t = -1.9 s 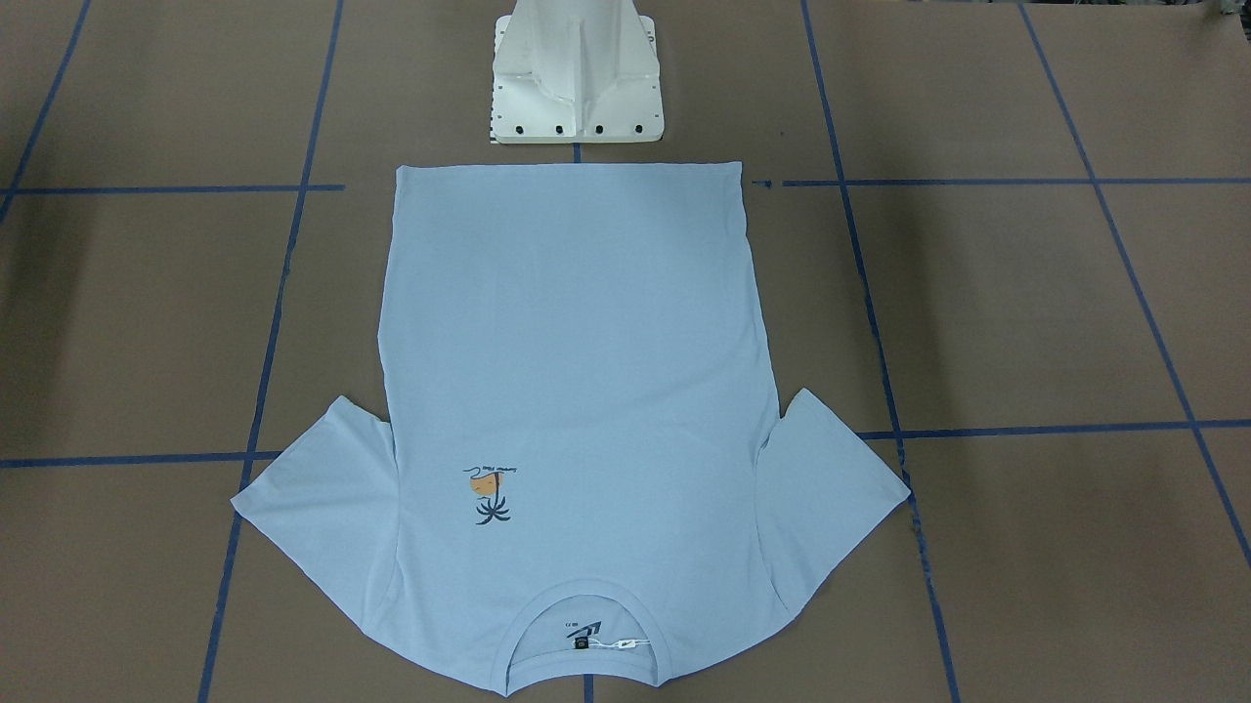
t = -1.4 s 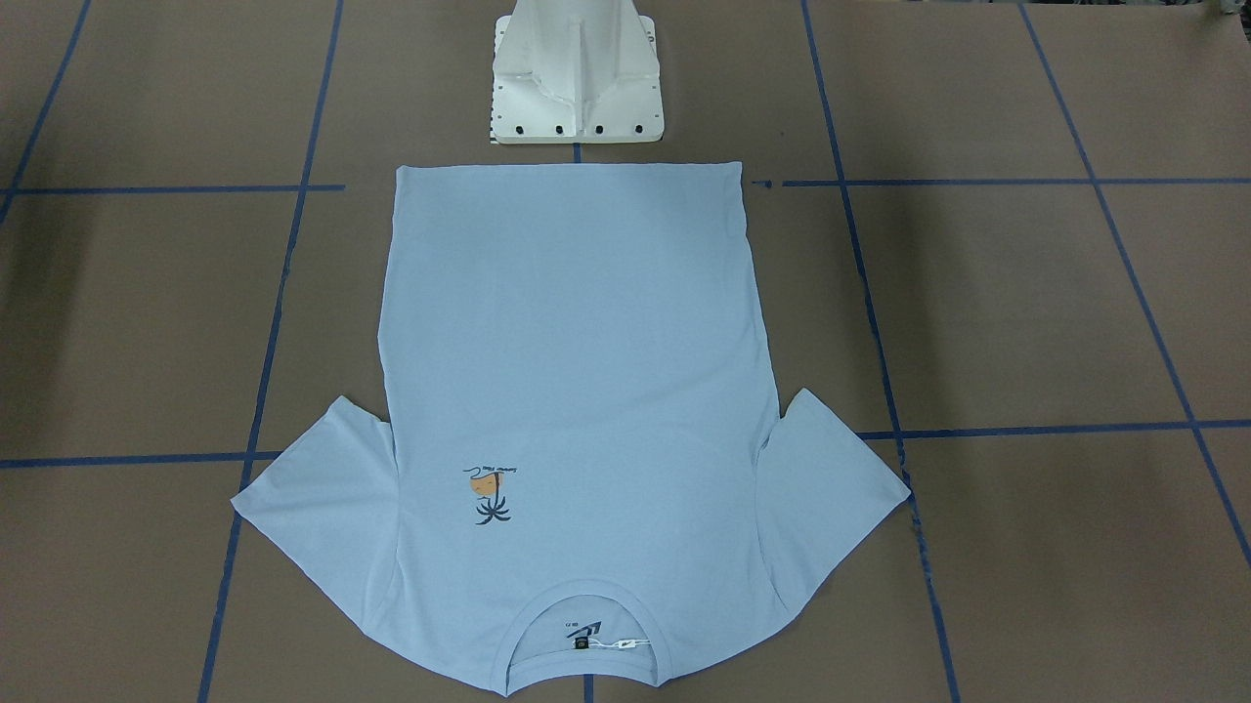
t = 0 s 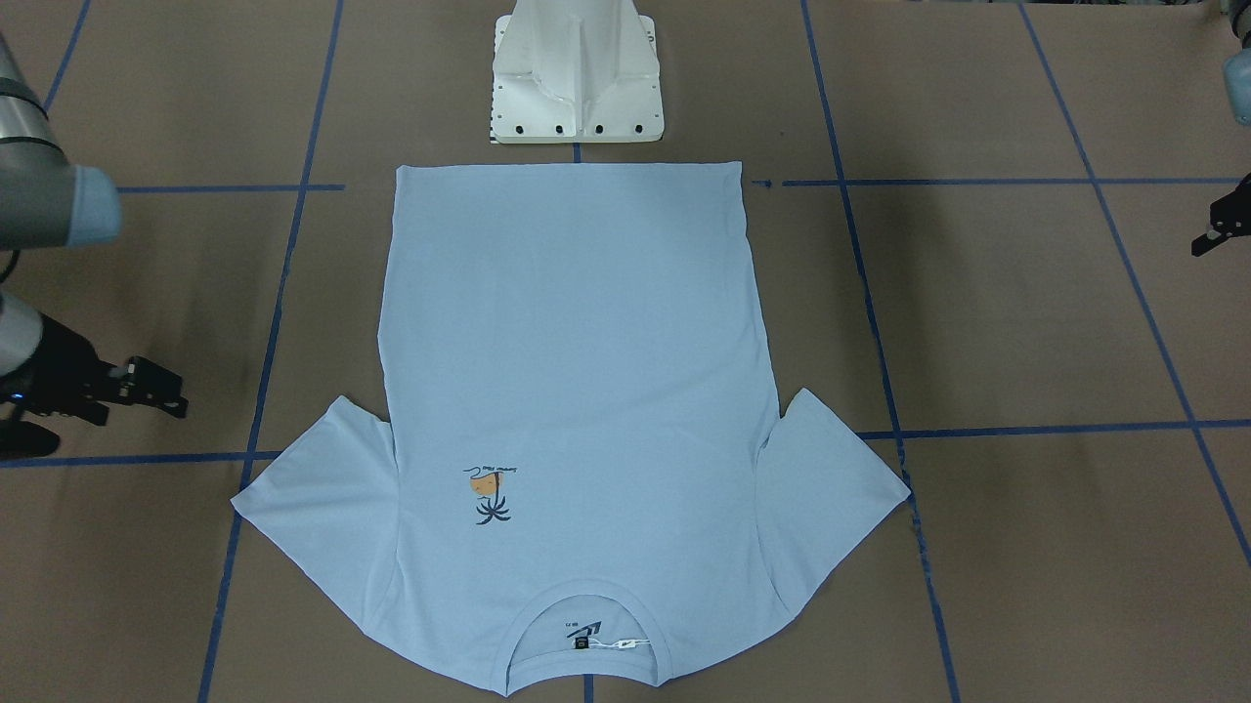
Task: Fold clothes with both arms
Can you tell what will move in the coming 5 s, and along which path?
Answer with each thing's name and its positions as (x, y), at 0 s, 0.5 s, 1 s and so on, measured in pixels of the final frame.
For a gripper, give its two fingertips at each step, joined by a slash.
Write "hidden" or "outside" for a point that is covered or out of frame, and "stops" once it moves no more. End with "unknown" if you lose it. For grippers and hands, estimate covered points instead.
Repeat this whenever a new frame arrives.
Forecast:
robot's left gripper: outside/(1186, 254) (1249, 288)/(1184, 254) outside/(1184, 254) outside/(1184, 254) outside/(1184, 254) (1240, 298)/(1172, 266) (1062, 365)/(994, 342) (942, 428)/(879, 416) (934, 489)/(889, 487) (922, 501)/(883, 500) (903, 494)/(872, 493)
robot's right gripper: (245, 444)/(175, 444) (276, 480)/(225, 475) (266, 494)/(228, 491) (266, 491)/(265, 491) (434, 474)/(434, 474) (538, 499)/(528, 497) (613, 459)/(560, 451) (518, 356)/(455, 354) (400, 293)/(342, 292) (381, 296)/(323, 293) (378, 299)/(320, 295)

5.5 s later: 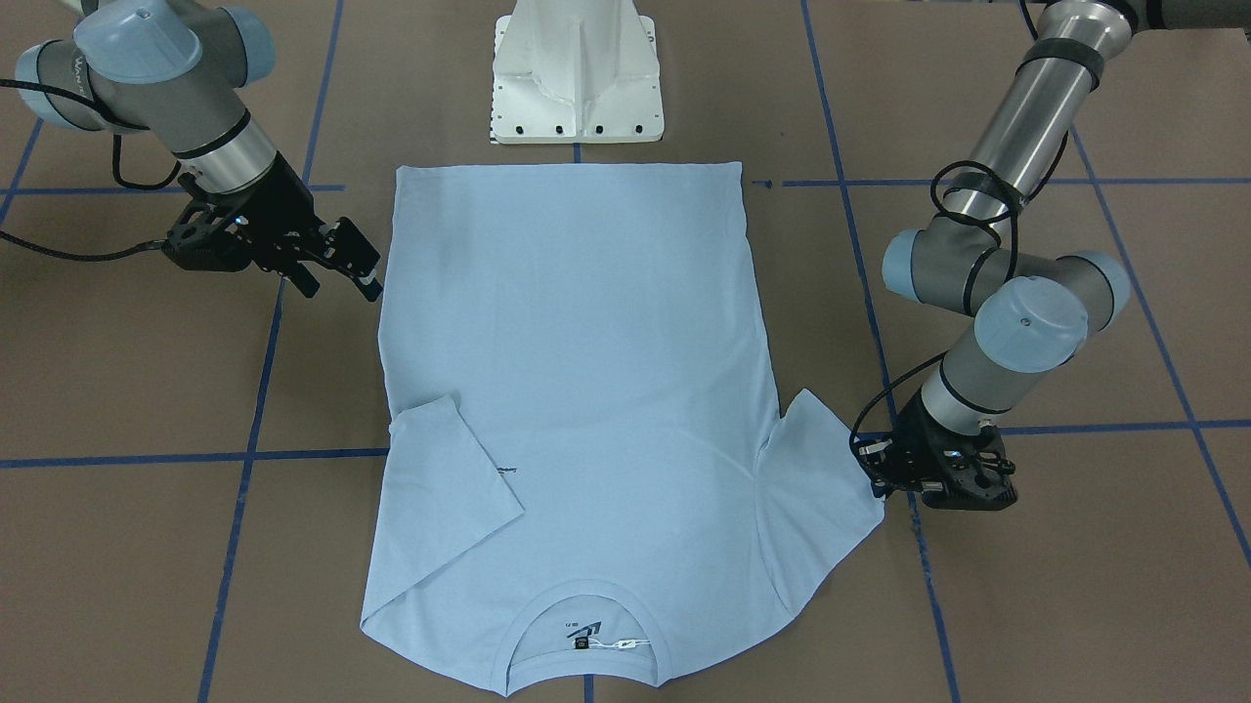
robot's left gripper: (876, 493)/(875, 493) (729, 470)/(728, 470) (651, 466)/(645, 466) (671, 345)/(619, 339) (689, 244)/(640, 234) (718, 233)/(671, 223) (725, 235)/(678, 226) (726, 236)/(679, 228) (721, 216)/(675, 212) (725, 156)/(686, 163) (744, 149)/(713, 157)
robot's right gripper: (375, 299)/(318, 295) (363, 299)/(306, 293) (362, 302)/(305, 295) (383, 296)/(330, 287) (449, 228)/(399, 216) (450, 174)/(409, 161) (424, 175)/(394, 162) (410, 172)/(407, 171) (410, 169)/(410, 169) stops

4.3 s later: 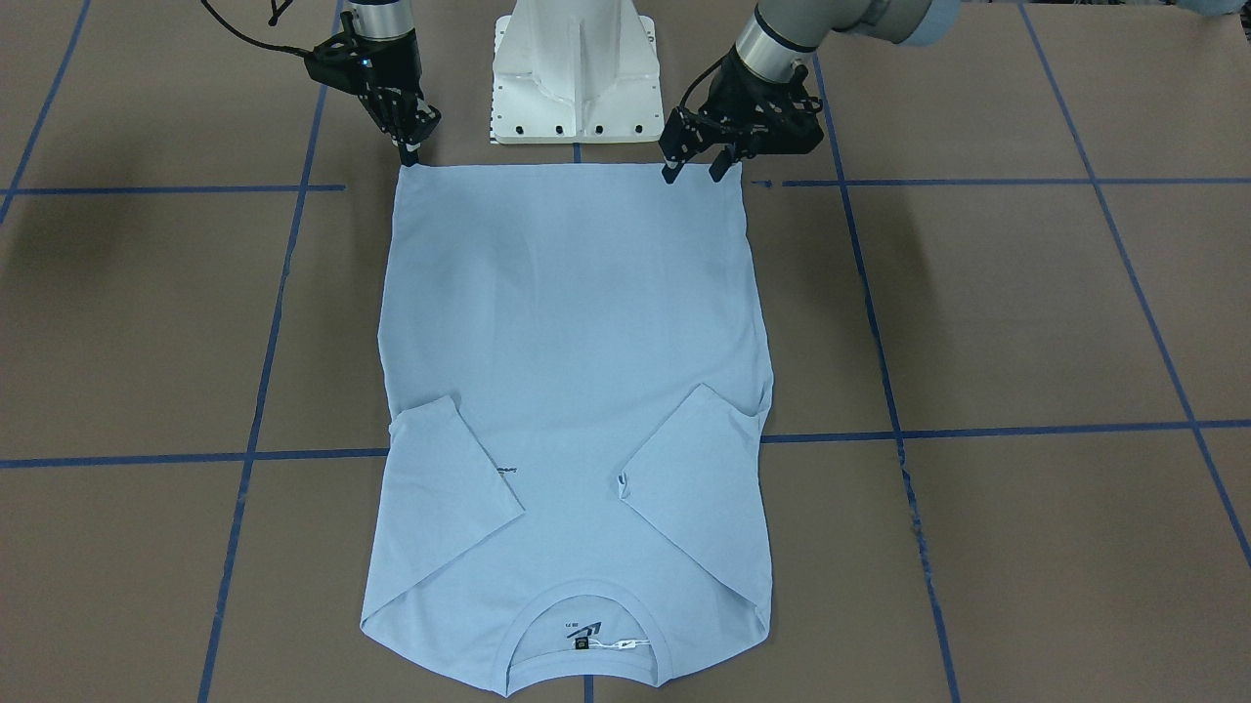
light blue T-shirt: (573, 426) (573, 426) (573, 426) (573, 426) (573, 426) (571, 419) (568, 403) (565, 387) (566, 397) (572, 434) (578, 471)
robot's left gripper: (714, 166)/(672, 169) (742, 150)/(710, 158) (744, 153)/(716, 161) (747, 161)/(720, 169) (735, 168)/(726, 171) (704, 151)/(704, 151) (702, 96)/(701, 96) (714, 95)/(714, 95) (742, 237)/(741, 237) (795, 411)/(795, 411) (808, 510)/(808, 510)
robot's right gripper: (413, 163)/(413, 163) (414, 161)/(414, 161) (412, 161)/(412, 161) (411, 162)/(411, 162) (410, 162)/(410, 162) (408, 162)/(408, 161) (391, 120)/(390, 119) (380, 113)/(380, 113) (387, 262)/(387, 262) (372, 434)/(371, 434) (349, 534)/(349, 534)

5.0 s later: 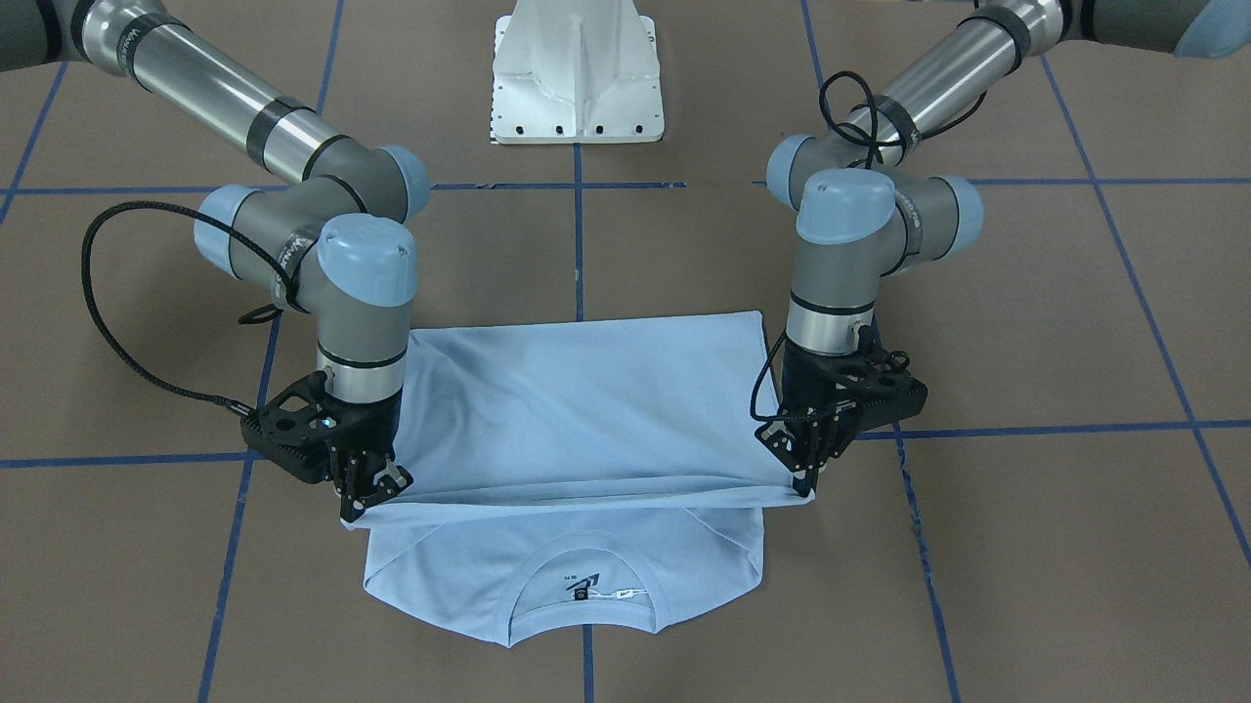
light blue T-shirt: (579, 475) (579, 478) (580, 481) (581, 482) (581, 482) (579, 481) (574, 476) (570, 472) (525, 390) (470, 287) (457, 264)
robot's left gripper: (810, 514)/(809, 514) (818, 528)/(816, 529) (836, 527)/(822, 531) (835, 521)/(815, 526) (830, 517)/(811, 522) (825, 513)/(806, 517) (822, 511)/(803, 516) (820, 511)/(800, 516) (804, 500)/(784, 504) (766, 421)/(745, 422) (720, 326)/(700, 330)
robot's right gripper: (350, 539)/(350, 539) (365, 566)/(365, 566) (389, 582)/(358, 561) (369, 442)/(335, 422) (376, 369)/(343, 346) (399, 379)/(368, 355) (406, 372)/(376, 351) (390, 352)/(388, 351) (382, 212)/(380, 211) (399, 80)/(388, 75) (412, 121)/(371, 104)

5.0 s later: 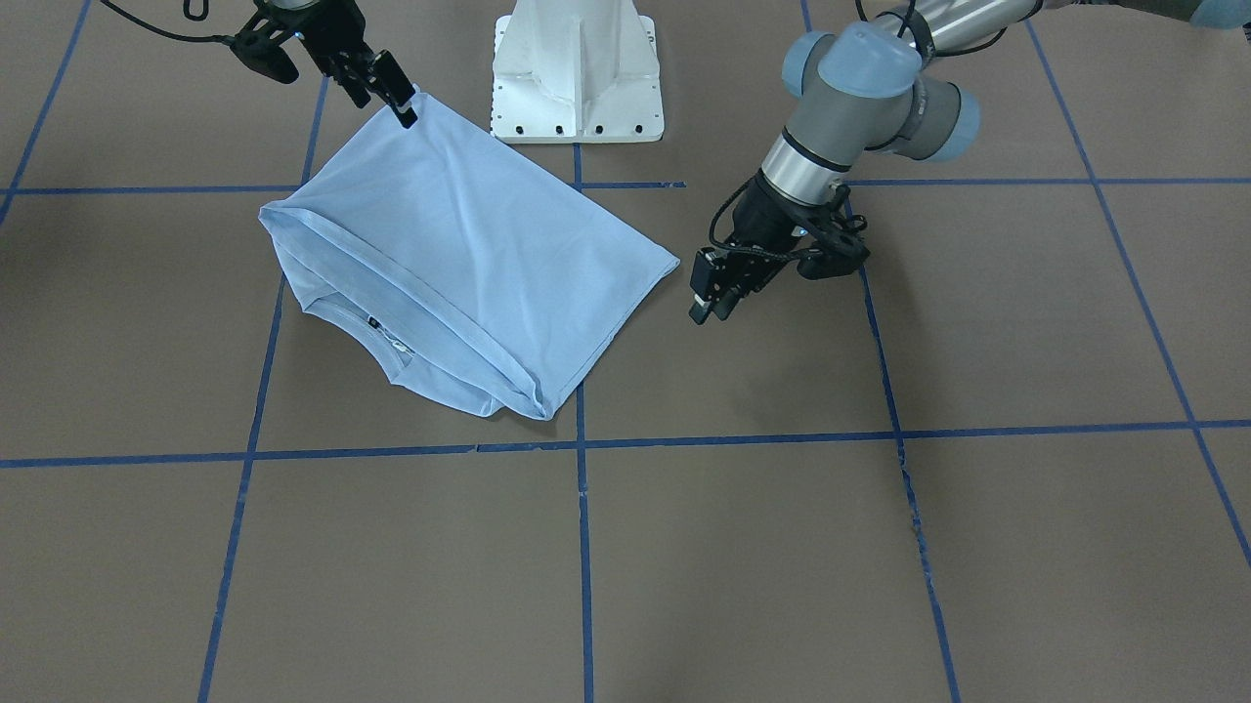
light blue T-shirt: (457, 264) (457, 264) (457, 264) (468, 271) (494, 288) (519, 306) (548, 340) (580, 389) (598, 416) stops
robot's left gripper: (716, 317)/(695, 321) (691, 257)/(666, 265) (676, 248)/(651, 257) (674, 256)/(651, 264) (668, 265)/(666, 266) (701, 305)/(701, 305) (730, 430)/(730, 430) (744, 555)/(743, 555) (765, 585)/(763, 586) (758, 545)/(738, 548) (769, 473)/(746, 472)
robot's right gripper: (411, 130)/(370, 111) (400, 208)/(361, 190) (427, 249)/(387, 231) (431, 262)/(389, 243) (431, 263)/(389, 244) (429, 265)/(387, 246) (427, 269)/(385, 249) (425, 277)/(383, 258) (453, 294)/(409, 276) (501, 306)/(461, 292) (534, 269)/(492, 266)

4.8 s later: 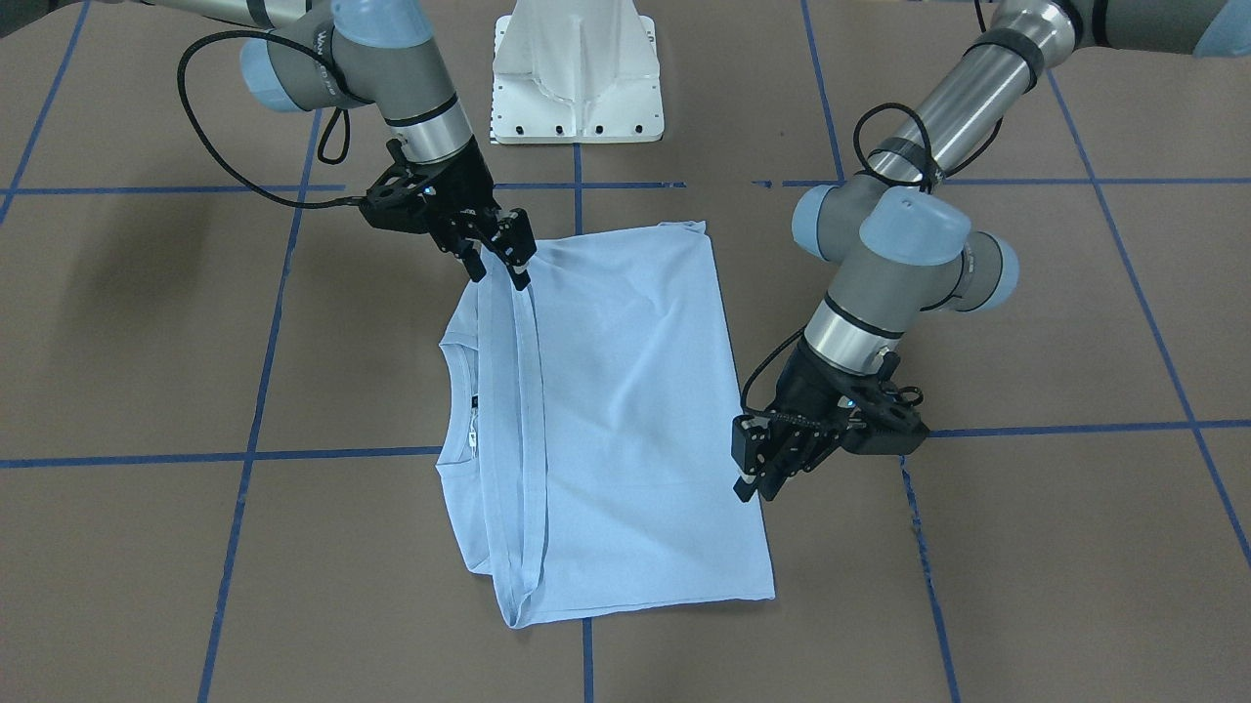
robot's left gripper: (762, 497)/(739, 498) (772, 468)/(749, 467) (773, 466)/(748, 466) (772, 466)/(748, 465) (775, 465)/(751, 465) (776, 464)/(752, 464) (776, 464)/(752, 464) (776, 462)/(752, 462) (776, 458)/(752, 457) (776, 456)/(751, 455) (784, 450)/(760, 449)
robot's right gripper: (523, 289)/(481, 281) (527, 263)/(502, 265) (521, 265)/(504, 269) (515, 268)/(509, 270) (498, 261)/(498, 261) (482, 261)/(482, 261) (492, 258)/(476, 261) (509, 254)/(478, 249) stops

